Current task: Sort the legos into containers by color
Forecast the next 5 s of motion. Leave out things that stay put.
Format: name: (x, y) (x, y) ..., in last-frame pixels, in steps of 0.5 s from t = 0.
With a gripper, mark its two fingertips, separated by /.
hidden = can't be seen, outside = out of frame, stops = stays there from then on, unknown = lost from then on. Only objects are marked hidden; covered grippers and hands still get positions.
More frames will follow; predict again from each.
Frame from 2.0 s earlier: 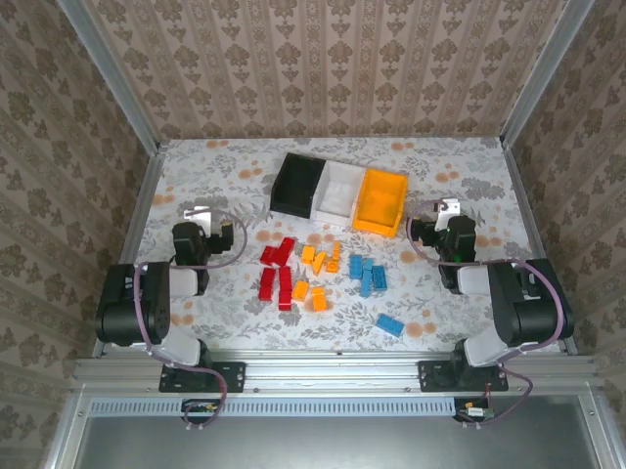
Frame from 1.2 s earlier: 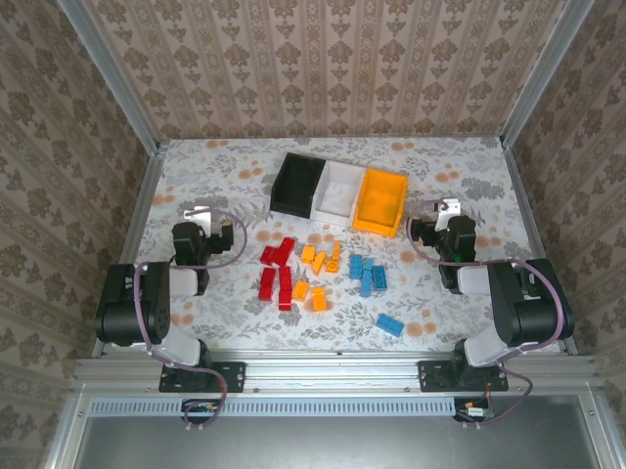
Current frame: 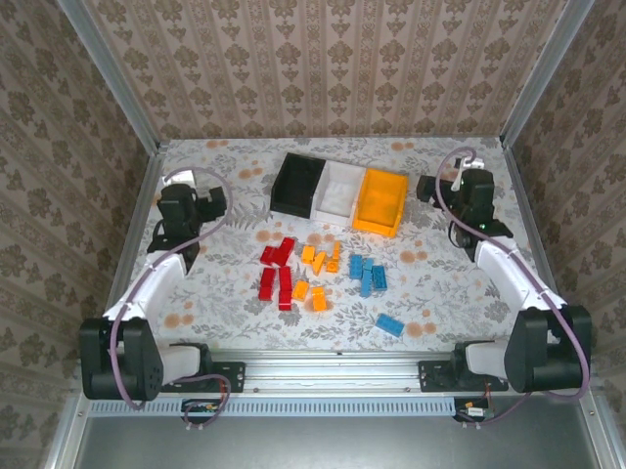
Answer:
long blue lego brick: (389, 325) (389, 325) (389, 325) (389, 325) (390, 329) hidden hidden (379, 206) (379, 209) hidden (379, 208)
robot's left gripper: (177, 198)/(213, 191) (237, 232)/(269, 229) (241, 255)/(273, 253) (242, 261)/(273, 259) (241, 263)/(272, 260) (240, 264)/(271, 260) (238, 261)/(268, 256) stops
robot's right gripper: (426, 180)/(461, 187) (375, 264)/(406, 264) (374, 315)/(404, 310) (372, 324)/(401, 319) (377, 332)/(395, 327) (384, 312)/(395, 310) (371, 204)/(381, 205) (375, 200)/(387, 202) (375, 193)/(393, 195) (379, 281)/(398, 279) (375, 282)/(392, 281)

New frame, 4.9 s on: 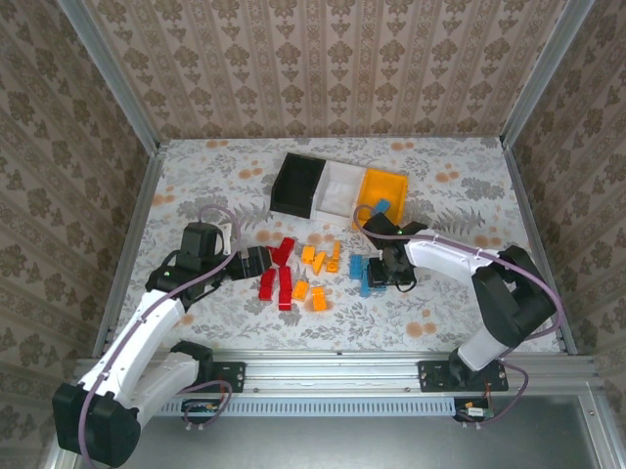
long blue lego brick: (379, 278) (379, 277) hidden hidden hidden hidden (378, 196) stops
long blue lego brick: (366, 283) (351, 280) stops
robot's right gripper: (376, 283)/(393, 281) (375, 281)/(386, 281) (387, 251)/(396, 251) (378, 194)/(387, 195) (368, 196)/(382, 198) (374, 213)/(393, 214) (361, 268)/(380, 267) (355, 265)/(372, 264) (364, 262)/(371, 261) (371, 239)/(378, 239) (381, 183)/(387, 183)

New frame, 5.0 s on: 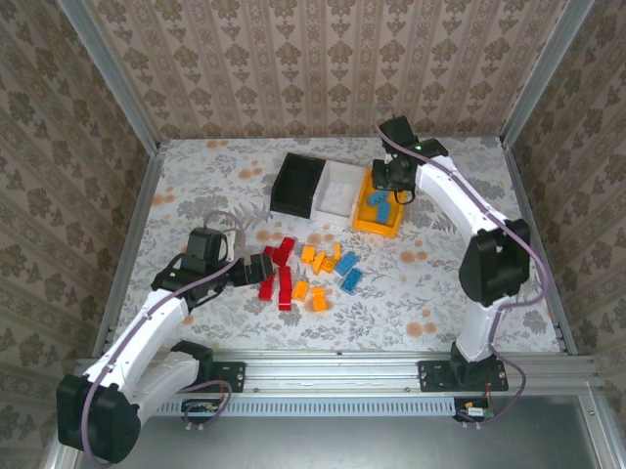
small blue lego brick: hidden (379, 194) (371, 212) stops
small red lego brick: (265, 293) (265, 293) (265, 293) (265, 293) (265, 293) (265, 293) hidden hidden (291, 189) (297, 199) (306, 190)
robot's left gripper: (239, 271)/(268, 266) (238, 273)/(267, 267) (239, 274)/(268, 268) (252, 286)/(277, 286) (250, 290)/(272, 291) (256, 292)/(270, 293) (257, 291)/(266, 291) (257, 236)/(266, 235) (288, 185)/(296, 185) (291, 192)/(303, 193) (270, 197)/(289, 199)
robot's right gripper: (380, 183)/(387, 183) (376, 187)/(389, 189) (371, 200)/(390, 202) (369, 255)/(388, 257) (367, 255)/(386, 256) (367, 255)/(386, 256) (367, 255)/(386, 256) (365, 255)/(383, 257) (372, 263)/(391, 265) (377, 266)/(396, 268) (377, 266)/(395, 268)

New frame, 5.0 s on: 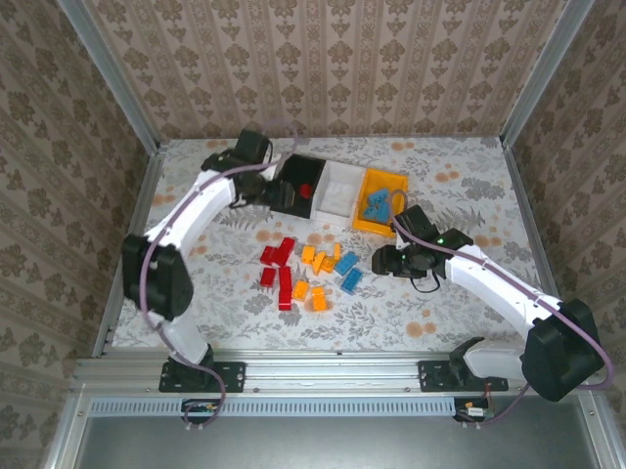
red lego brick: (285, 300) (285, 300) (285, 300) (287, 302) (285, 302) hidden hidden hidden hidden hidden (290, 193)
orange lego brick: (300, 290) (300, 290) (300, 290) (313, 279) stops
robot's left gripper: (270, 199)/(288, 201) (267, 288)/(286, 291) (276, 294)/(294, 296) (281, 297)/(298, 300) (281, 299)/(290, 301) (280, 257)/(289, 258) (297, 173)/(305, 174) (294, 184)/(308, 187) (271, 197)/(291, 201) (268, 274)/(288, 279) (276, 279)/(296, 282)
robot's right gripper: (377, 266)/(395, 268) (373, 267)/(391, 268) (373, 269)/(391, 271) (373, 270)/(391, 272) (374, 271)/(392, 273) (372, 272)/(391, 273) (370, 275)/(389, 277) (375, 277)/(393, 279) (369, 285)/(389, 286) (371, 289)/(391, 289) (372, 292)/(393, 290)

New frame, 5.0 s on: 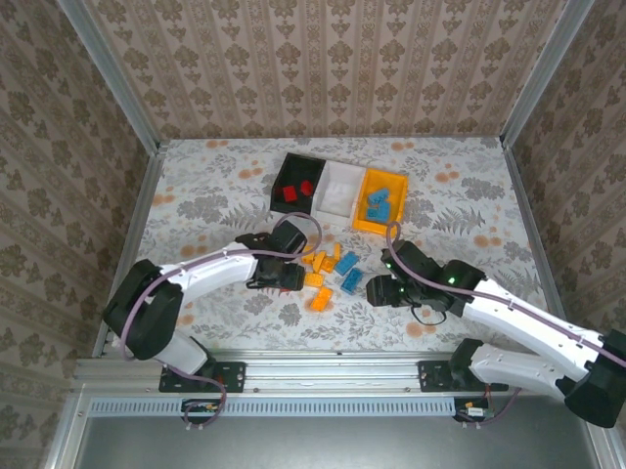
long red lego brick: (285, 278) (289, 278) hidden hidden (289, 192) (298, 195) (303, 197) stops
robot's left gripper: (276, 279)/(296, 282) (284, 279)/(299, 280) (282, 273)/(292, 274) (281, 182)/(291, 183) (287, 189)/(295, 189) (289, 188)/(302, 188) (274, 196)/(294, 197) (291, 279)/(311, 287) (307, 298)/(327, 309) (312, 296)/(327, 305) (315, 297)/(323, 302)
robot's right gripper: (372, 292)/(393, 290) (374, 282)/(394, 281) (367, 281)/(386, 281) (363, 277)/(382, 278) (365, 274)/(385, 276) (360, 272)/(383, 273) (361, 264)/(384, 267) (399, 238)/(421, 247) (393, 258)/(413, 267) (392, 260)/(412, 270) (388, 260)/(408, 270)

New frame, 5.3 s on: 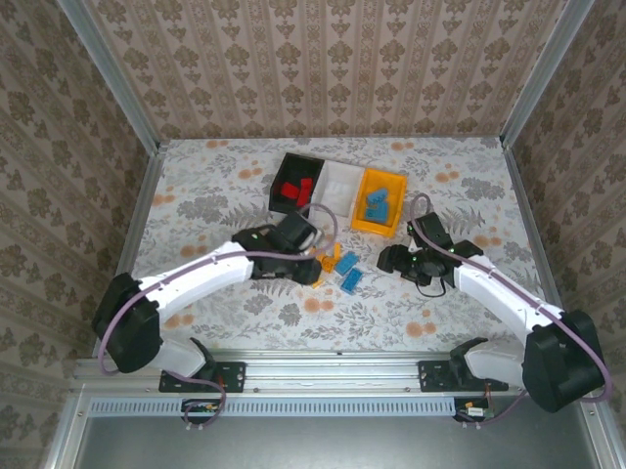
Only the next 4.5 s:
orange lego brick: hidden hidden (330, 198) (340, 202) stops
robot's left gripper: (306, 270)/(315, 274) (314, 194)/(323, 196) (329, 198)/(337, 201) (327, 202)/(339, 206) (318, 206)/(332, 212) (294, 272)/(315, 283) (298, 274)/(321, 287) (300, 272)/(322, 286) (304, 273)/(319, 284) (305, 276)/(318, 285)
robot's right gripper: (382, 264)/(402, 272) (376, 266)/(397, 274) (380, 267)/(401, 274) (380, 267)/(401, 274) (378, 268)/(400, 275) (371, 276)/(393, 282) stops

